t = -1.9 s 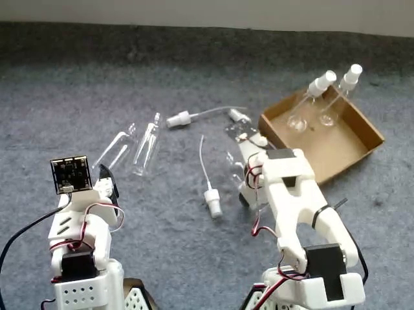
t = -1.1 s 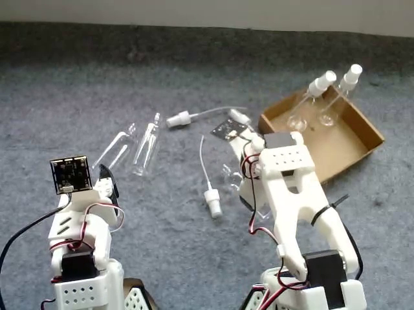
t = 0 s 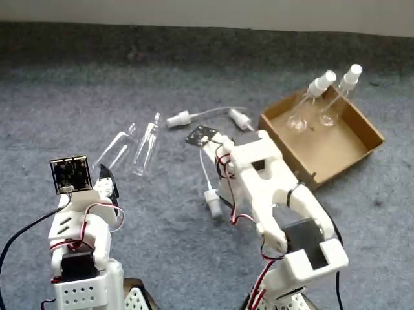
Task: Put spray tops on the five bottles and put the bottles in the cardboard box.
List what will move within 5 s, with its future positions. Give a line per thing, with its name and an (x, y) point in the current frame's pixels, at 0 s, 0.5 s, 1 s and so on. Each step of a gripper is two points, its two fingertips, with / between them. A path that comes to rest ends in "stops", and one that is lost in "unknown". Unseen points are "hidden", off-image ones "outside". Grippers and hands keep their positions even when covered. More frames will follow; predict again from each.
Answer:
clear plastic bottle: (253, 190) (253, 189) hidden hidden hidden (286, 173) stops
white spray top with tube: (209, 185) (209, 185) (209, 185) (209, 185) (209, 185) (209, 185) (209, 185) (209, 185) (205, 183) (197, 177) (195, 162)
left gripper: (100, 165)/(103, 165) (100, 165)/(103, 165) (100, 165)/(103, 165) (116, 166)/(121, 166) (123, 176)/(128, 177) (130, 186)/(135, 189) (167, 199)/(174, 205) (184, 201)/(204, 208) (183, 194)/(214, 201) (185, 192)/(201, 196) (182, 177)/(192, 183)
right gripper: (235, 207)/(264, 187) (237, 201)/(261, 185) (239, 181)/(266, 166) (258, 168)/(288, 159) (263, 169)/(294, 164) (267, 169)/(300, 168) stops

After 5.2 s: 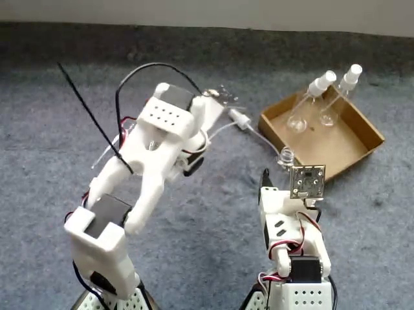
white spray top with tube: (193, 152) (194, 163) (194, 174) stops
left gripper: (179, 167)/(187, 175) (176, 169)/(180, 179) (172, 172)/(174, 184) (169, 165)/(174, 175) (156, 173)/(172, 181) (151, 182)/(179, 174) (159, 180)/(198, 154) (164, 177)/(209, 140) (170, 183)/(215, 145) (170, 189)/(216, 152) (169, 195)/(208, 168)

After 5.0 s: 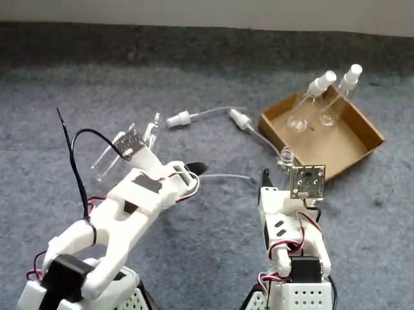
white spray top with tube: (195, 177) (195, 172) (195, 173) (195, 174) (194, 176) (191, 185) (184, 193) stops
left gripper: (169, 195)/(208, 168) (174, 180)/(212, 151) (174, 180)/(194, 163) (174, 179)/(184, 166) (174, 179)/(184, 167) (171, 178)/(185, 171) (163, 181)/(202, 186) (160, 187)/(204, 181) (163, 191)/(204, 181) (166, 188)/(197, 179) (169, 184)/(189, 177)

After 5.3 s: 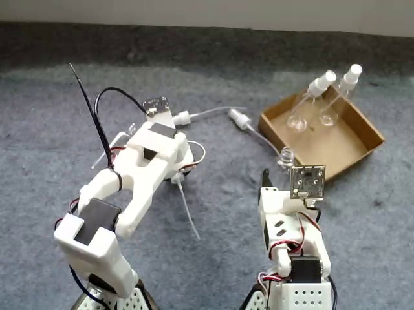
clear plastic bottle: (283, 173) (256, 171) (238, 169) (233, 168) (228, 167) stops
white spray top with tube: (182, 191) (179, 165) (185, 140) (208, 116) (230, 91) (221, 90) (214, 99) (212, 98) (211, 92) (217, 125) (225, 145)
left gripper: (171, 182)/(185, 176) (169, 151)/(185, 149) (177, 123)/(197, 124) (200, 97)/(224, 102) (223, 70)/(251, 79) (209, 67)/(239, 74) (199, 78)/(228, 84) (195, 78)/(226, 84) (191, 71)/(223, 76) (201, 107)/(228, 113) (213, 132)/(235, 139)
right gripper: (266, 169)/(298, 169) (239, 166)/(270, 159) (220, 164)/(250, 152) (215, 164)/(244, 149) (209, 165)/(238, 147) stops

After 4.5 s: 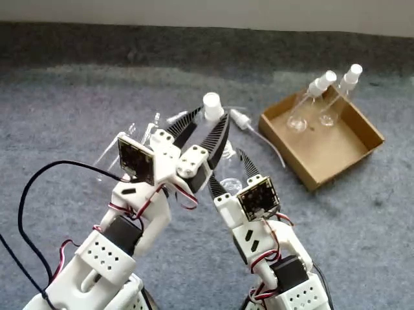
clear plastic bottle: (228, 169) (228, 170) (228, 170) (227, 173) (228, 173) (234, 170) (237, 169) (289, 157) (347, 139) (350, 133) (353, 127)
white spray top with tube: (217, 125) (225, 145) (224, 147) (222, 152) (224, 151) (231, 147) (234, 146) (292, 132) (363, 122) (366, 114) (369, 106)
left gripper: (201, 107)/(228, 113) (213, 132)/(235, 139) (212, 133)/(234, 141) (211, 137)/(233, 145) (211, 144)/(240, 155) (213, 144)/(242, 155) (173, 152)/(183, 157) (145, 152)/(153, 152) (113, 162)/(122, 160) (118, 169)/(126, 167) (122, 176)/(130, 174)
right gripper: (210, 166)/(238, 149) (210, 167)/(238, 150) (210, 168)/(237, 150) (209, 170)/(237, 153) (210, 170)/(238, 153) (215, 166)/(245, 151) (219, 164)/(249, 150) (270, 148)/(306, 141) (330, 127)/(377, 130) (334, 120)/(378, 125) (339, 113)/(379, 119)

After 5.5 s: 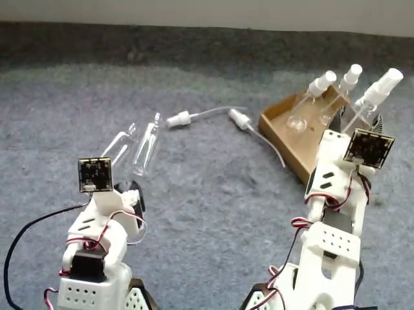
clear plastic bottle: (356, 121) (314, 106) (277, 105) (246, 117) (235, 134) (238, 146) (240, 153) (239, 153) (253, 146) (294, 131) (325, 116)
white spray top with tube: (373, 98) (325, 80) (284, 75) (249, 84) (238, 108) (243, 128) (248, 140) (249, 143) (266, 143) (310, 127) (343, 112)
left gripper: (126, 183)/(135, 181) (167, 180)/(175, 181) (201, 179)/(209, 183) (225, 180)/(234, 187) (225, 181)/(239, 191) (224, 174)/(239, 185) (224, 174)/(238, 183) (222, 173)/(235, 180) (218, 169)/(226, 176) (214, 168)/(220, 173) (206, 163)/(212, 167)
right gripper: (343, 107)/(380, 114) (297, 94)/(336, 98) (257, 95)/(297, 90) (225, 108)/(265, 92) (213, 130)/(254, 112) (217, 145)/(258, 129) (220, 152)/(263, 137) (219, 152)/(263, 138) (234, 146)/(280, 136) (279, 126)/(323, 124) (312, 108)/(356, 112)

